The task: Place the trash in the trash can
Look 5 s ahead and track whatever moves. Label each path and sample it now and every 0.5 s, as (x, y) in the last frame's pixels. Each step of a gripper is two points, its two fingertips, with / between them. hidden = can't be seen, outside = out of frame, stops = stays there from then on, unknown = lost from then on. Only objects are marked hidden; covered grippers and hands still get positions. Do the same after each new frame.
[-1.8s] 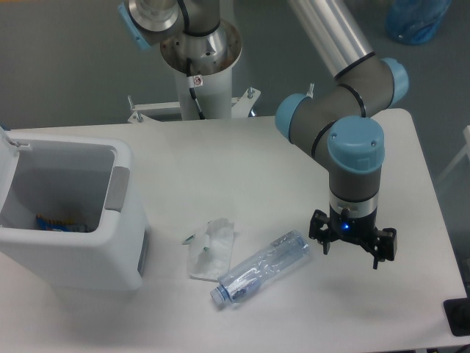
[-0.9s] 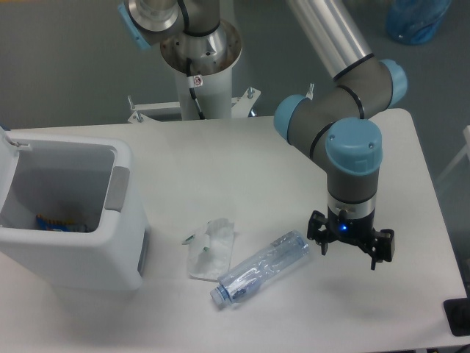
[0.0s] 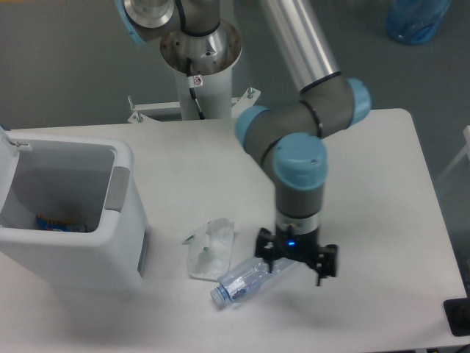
crumpled white plastic wrapper: (211, 249) (211, 249) (212, 248) (213, 247) (215, 250) (216, 259) (159, 230) (90, 197) (71, 205) (75, 211) (74, 210)
gripper: (320, 283)/(276, 271) (242, 255)/(207, 236) (214, 258)/(183, 236) (195, 249)/(195, 249) (193, 242)/(193, 242) (190, 251)/(190, 251) (178, 245)/(178, 245) (66, 185)/(66, 185) (25, 173)/outside (115, 188)/(57, 153) (288, 237)/(231, 215)

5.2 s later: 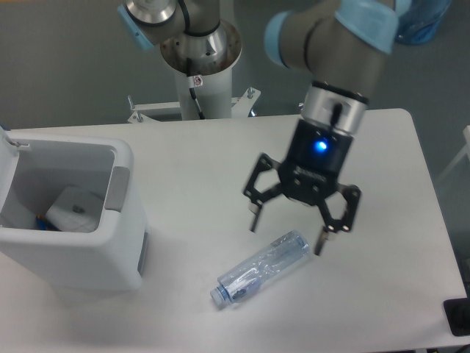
clear plastic bottle: (261, 268) (261, 268) (261, 268) (261, 268) (261, 268) (261, 268) (261, 267) (261, 264) (240, 264) (169, 251) (78, 212)
gripper: (313, 248)/(255, 227) (329, 276)/(277, 259) (281, 279)/(238, 258) (261, 292)/(225, 267) (264, 297)/(230, 272) (252, 296)/(220, 271) (240, 293)/(228, 283) (241, 295)/(232, 288) (235, 292)/(223, 286) (176, 277)/(157, 269) (27, 211)/(7, 197)

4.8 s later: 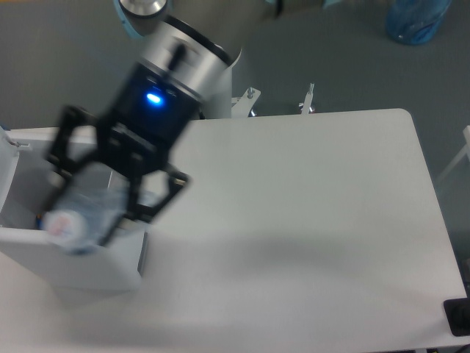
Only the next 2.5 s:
clear plastic bottle: (94, 217) (44, 202) (42, 204) (49, 212) (43, 217) (39, 222)
gripper: (93, 228)/(73, 216) outside outside (49, 214)/outside (231, 236)/(177, 212) (317, 232)/(269, 217)

